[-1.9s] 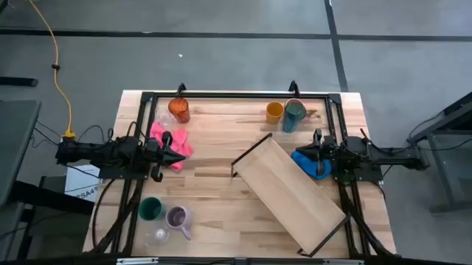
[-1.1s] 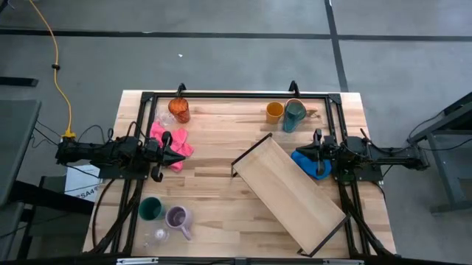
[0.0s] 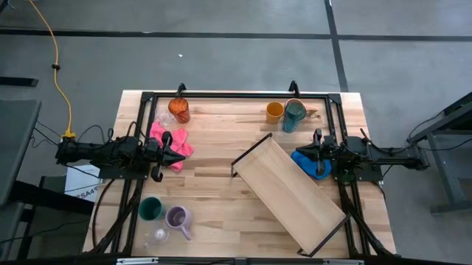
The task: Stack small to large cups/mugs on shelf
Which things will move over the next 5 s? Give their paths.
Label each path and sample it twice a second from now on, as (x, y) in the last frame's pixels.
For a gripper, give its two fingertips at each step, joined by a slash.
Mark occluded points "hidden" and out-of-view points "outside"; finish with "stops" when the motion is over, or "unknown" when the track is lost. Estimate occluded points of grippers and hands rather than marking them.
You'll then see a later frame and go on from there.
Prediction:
robot's left gripper: (185, 159)/(185, 159) (185, 159)/(185, 159) (185, 159)/(185, 159) (185, 159)/(185, 159) (185, 159)/(185, 159) (170, 140)/(170, 140) (182, 124)/(182, 127) (187, 115)/(187, 122) (170, 164)/(171, 173) (151, 192)/(147, 202) (150, 194)/(147, 204)

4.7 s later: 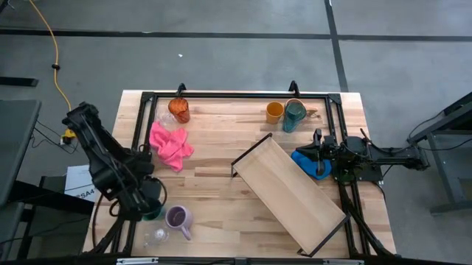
green plastic cup: (152, 209) (152, 209) (152, 209) (152, 208) (152, 207) (157, 200) (171, 183) (185, 166) (189, 158) stops
robot's left gripper: (150, 191)/(148, 201) (150, 192)/(148, 201) (152, 193)/(150, 203) (153, 194)/(151, 202) (152, 197)/(152, 198) (150, 194)/(150, 194) (159, 171)/(159, 171) (180, 156)/(180, 156) (182, 150)/(182, 150) stops

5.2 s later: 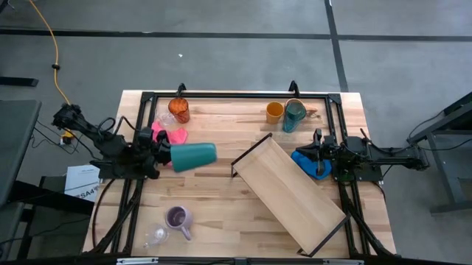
green plastic cup: (193, 156) (218, 145) (253, 144) (254, 149) (259, 149) (259, 149) (262, 150) (264, 150) (264, 150) (260, 151) (250, 156)
robot's left gripper: (187, 150)/(187, 150) (207, 137)/(207, 137) (244, 136)/(244, 136) (249, 137)/(249, 137) (253, 140)/(253, 140) (253, 140)/(253, 140) (258, 142)/(258, 142) (258, 142)/(258, 142) (258, 144)/(258, 144) (253, 142)/(253, 142) (239, 156)/(239, 156)
robot's right gripper: (296, 150)/(296, 150) (296, 150)/(296, 150) (296, 150)/(296, 150) (296, 150)/(296, 150) (296, 150)/(296, 150) (296, 150)/(296, 150) (296, 150)/(296, 150) (296, 150)/(296, 150) (311, 134)/(311, 134) (315, 130)/(315, 130) (310, 130)/(310, 130)

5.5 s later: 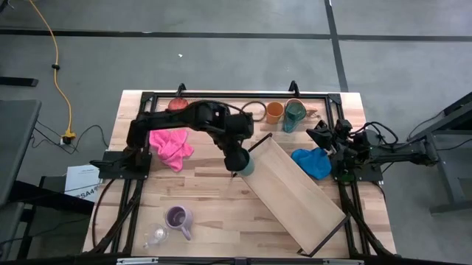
robot's left gripper: (236, 152)/(236, 152) (236, 153)/(236, 153) (240, 151)/(240, 154) (240, 150)/(242, 155) (240, 149)/(243, 156) (241, 143)/(244, 152) (225, 105)/(228, 113) (204, 122)/(205, 130) (180, 138)/(176, 145) (180, 135)/(177, 141) (182, 131)/(182, 131)
robot's right gripper: (307, 131)/(307, 131) (307, 131)/(307, 131) (307, 131)/(307, 131) (307, 131)/(307, 131) (307, 131)/(307, 131) (307, 131)/(307, 131) (306, 132)/(306, 132) (306, 132)/(306, 132) (306, 129)/(306, 129) (304, 123)/(304, 123) (303, 120)/(303, 120)

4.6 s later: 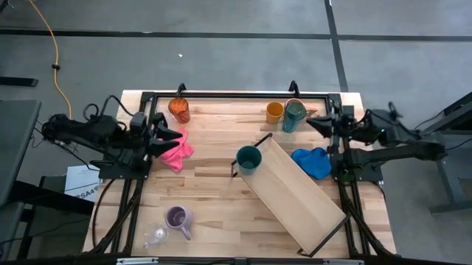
robot's left gripper: (183, 136)/(181, 143) (179, 130)/(179, 130) (174, 133)/(174, 133) stops
robot's right gripper: (306, 120)/(306, 120) (302, 120)/(302, 120) (301, 120)/(301, 120) (301, 120)/(301, 120) (306, 102)/(313, 101) (301, 107)/(310, 108) (298, 114)/(308, 115) (302, 114)/(304, 115) (305, 114)/(305, 114) (315, 114)/(315, 114) (301, 95)/(301, 95)

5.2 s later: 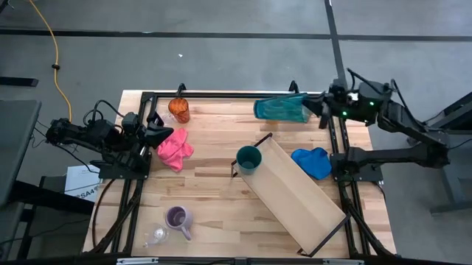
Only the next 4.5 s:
tall translucent teal tumbler: (282, 108) (284, 110) (288, 113) (293, 127) (291, 145) (283, 147) (280, 148) stops
robot's left gripper: (174, 131)/(174, 131) (186, 136)/(186, 136) (184, 134)/(184, 134) stops
robot's right gripper: (300, 99)/(300, 99) (303, 102)/(303, 102) (304, 103)/(304, 103) (306, 121)/(306, 121) (296, 134)/(296, 134) (287, 137)/(287, 137) (284, 137)/(284, 137) (281, 139)/(283, 135) stops

